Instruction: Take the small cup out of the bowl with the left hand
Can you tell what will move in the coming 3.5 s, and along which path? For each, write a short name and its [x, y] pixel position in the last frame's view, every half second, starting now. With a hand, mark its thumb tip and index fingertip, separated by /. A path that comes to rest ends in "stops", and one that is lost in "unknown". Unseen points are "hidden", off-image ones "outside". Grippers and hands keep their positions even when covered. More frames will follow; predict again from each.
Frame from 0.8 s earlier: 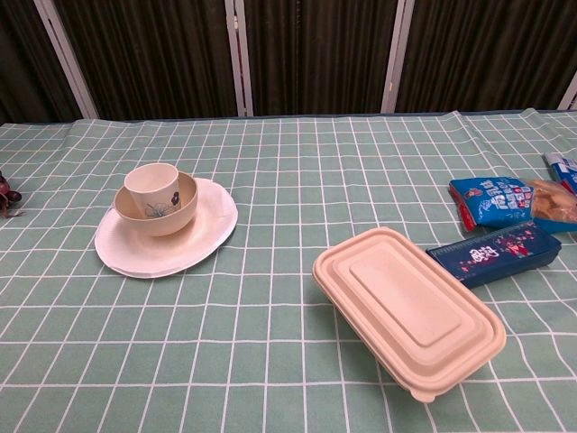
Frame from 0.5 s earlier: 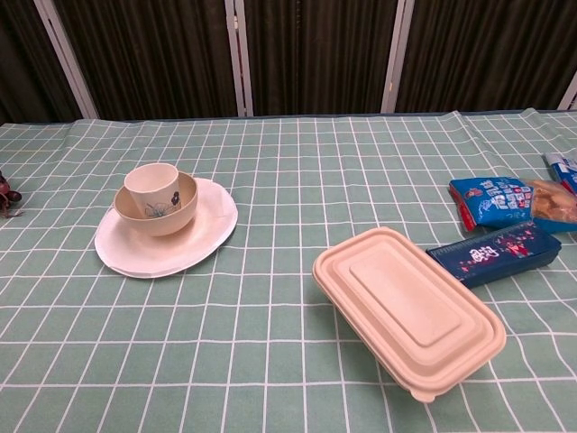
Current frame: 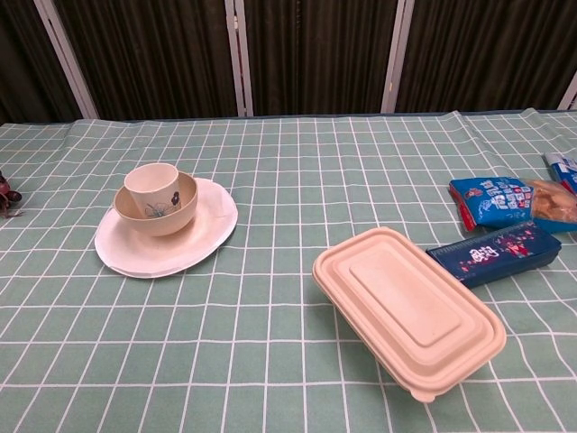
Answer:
small cup with flower print: [154, 192] [154, 192] [154, 192] [155, 186] [140, 169] [94, 193] [67, 265] [78, 290]
left robot hand: outside outside [94, 189]/[103, 163] [127, 194]/[131, 179] [117, 186]/[119, 180] [62, 214]/[64, 207] [25, 281]/[28, 275] [35, 300]/[40, 295]

